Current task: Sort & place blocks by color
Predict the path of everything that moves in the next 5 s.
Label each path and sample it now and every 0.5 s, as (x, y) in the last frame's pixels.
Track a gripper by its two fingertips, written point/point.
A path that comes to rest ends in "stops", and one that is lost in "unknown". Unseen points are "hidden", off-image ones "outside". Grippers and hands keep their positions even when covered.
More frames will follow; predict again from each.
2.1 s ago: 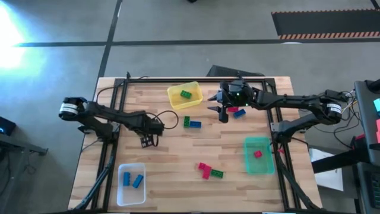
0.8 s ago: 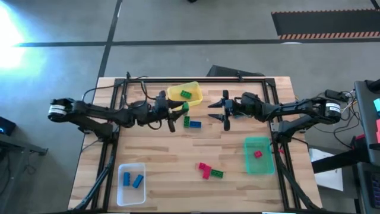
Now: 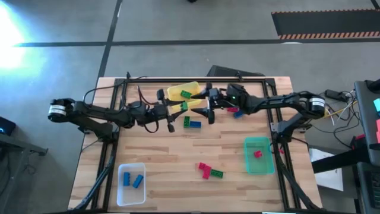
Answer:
green brick: (184, 106) (182, 102) (182, 102) (184, 101) (190, 97) (188, 95) (184, 96) (183, 99) (182, 102) stops
robot's left gripper: (185, 102)/(187, 108) (182, 98)/(184, 103) (182, 98)/(185, 104) (183, 99)/(185, 106) (172, 91)/(179, 102) (168, 89)/(175, 99) (168, 87)/(175, 97) (170, 89)/(177, 99) (176, 96)/(182, 106) (181, 107)/(186, 117) (181, 107)/(186, 117)
robot's right gripper: (191, 108)/(191, 97) (182, 109)/(181, 98) (181, 107)/(179, 98) (181, 108)/(180, 103) (186, 99)/(187, 94) (186, 91)/(188, 87) (182, 91)/(185, 86) (188, 89)/(192, 83) (201, 110)/(203, 102) (202, 126)/(203, 118) (198, 130)/(200, 119)

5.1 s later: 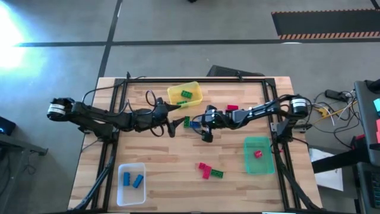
blue brick: (195, 125) (195, 125) (196, 125) (199, 123) (201, 119) (201, 119) (201, 121) (192, 129) hidden hidden (133, 182)
robot's left gripper: (181, 107)/(186, 117) (181, 107)/(186, 117) (181, 107)/(186, 117) (183, 110)/(187, 121) (192, 112)/(195, 124) (202, 114)/(203, 127) (204, 117)/(204, 122) (201, 123)/(202, 127) (165, 152)/(168, 154) (132, 172)/(137, 174) (127, 176)/(134, 180)
robot's right gripper: (197, 129)/(199, 118) (196, 128)/(198, 119) (197, 127)/(198, 123) (200, 126)/(200, 122) (200, 123)/(200, 118) (200, 124)/(200, 119) (200, 125)/(200, 120) (202, 128)/(202, 116) (209, 117)/(212, 105) (208, 118)/(211, 106) (210, 125)/(210, 114)

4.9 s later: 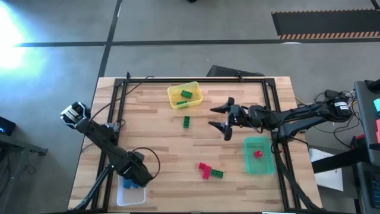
long red brick: hidden (233, 108) (233, 108) (233, 108) (233, 108) (232, 108) (231, 107) (226, 103) (214, 109) (210, 113) (216, 110)
robot's left gripper: (127, 176)/(134, 180) (137, 172)/(144, 178) (172, 142)/(177, 150) (168, 130)/(173, 137) (168, 128)/(174, 135) (170, 128)/(175, 135) (170, 127)/(176, 134) (171, 126)/(177, 133) (176, 121)/(180, 129) (178, 116)/(182, 125) (168, 90)/(173, 98)
robot's right gripper: (209, 121)/(210, 110) (217, 130)/(217, 121) (219, 117)/(225, 110) (226, 113)/(231, 106) (232, 112)/(235, 102) (229, 111)/(231, 104) (227, 109)/(228, 105) (223, 106)/(224, 102) (212, 110)/(213, 106) (206, 114)/(206, 109) (210, 108)/(212, 104)

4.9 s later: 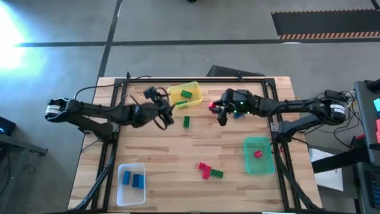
long red brick: (213, 108) (229, 118) (254, 140) hidden (252, 146) stops
blue brick: (239, 114) hidden (239, 114) (239, 114) (239, 114) hidden hidden (239, 114) hidden hidden (211, 112)
robot's left gripper: (171, 95)/(176, 103) (164, 83)/(171, 90) (168, 87)/(175, 94) (175, 107)/(180, 115) (178, 117)/(183, 125) stops
robot's right gripper: (209, 108)/(211, 104) (227, 123)/(229, 120) (257, 148)/(260, 145) (258, 154)/(262, 147) (244, 139)/(248, 130) (242, 117)/(244, 107) (245, 119)/(241, 110) (243, 119)/(239, 111) (236, 117)/(233, 110) (233, 114)/(232, 111) (218, 115)/(218, 111)

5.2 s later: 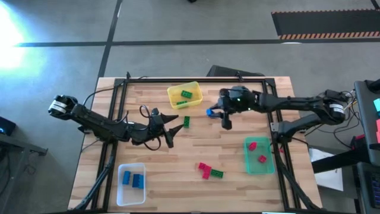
blue brick: (211, 112) (201, 130) (194, 133) (191, 131) (191, 130) (191, 130) (191, 131) (172, 147) (140, 174) (127, 187) (127, 190)
robot's left gripper: (179, 117)/(183, 125) (182, 123)/(185, 132) (190, 131)/(192, 141) (189, 128)/(193, 137) (190, 129)/(192, 133) (190, 129)/(192, 134) (190, 130)/(192, 134) (192, 140)/(194, 144) (141, 169)/(146, 172) (124, 185)/(130, 187) (123, 185)/(132, 189)
robot's right gripper: (210, 114)/(209, 110) (203, 130)/(202, 125) (195, 135)/(194, 130) (192, 130)/(192, 125) (192, 130)/(192, 126) (192, 132)/(192, 124) (197, 131)/(197, 120) (211, 127)/(210, 116) stops

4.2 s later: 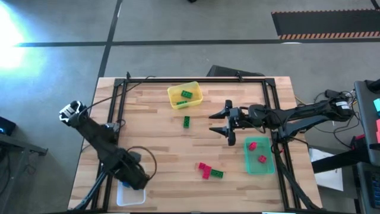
blue brick: (128, 184) (127, 188) (127, 192) (126, 195) stops
green brick: (186, 122) (186, 122) (186, 122) (186, 122) (186, 122) (186, 122) hidden hidden hidden hidden (189, 94)
robot's left gripper: (128, 179)/(133, 181) (123, 185)/(131, 188) (133, 180)/(140, 184) (164, 148)/(169, 156) (184, 136)/(185, 145) (169, 102)/(174, 110) (163, 99)/(169, 106) stops
robot's right gripper: (209, 127)/(209, 117) (208, 127)/(208, 117) (207, 126)/(208, 117) (209, 121)/(212, 113) (207, 120)/(210, 113) (197, 116)/(202, 111) (184, 118)/(193, 111) (183, 121)/(191, 116) (188, 124)/(195, 117) (191, 124)/(193, 122) (193, 97)/(195, 95)

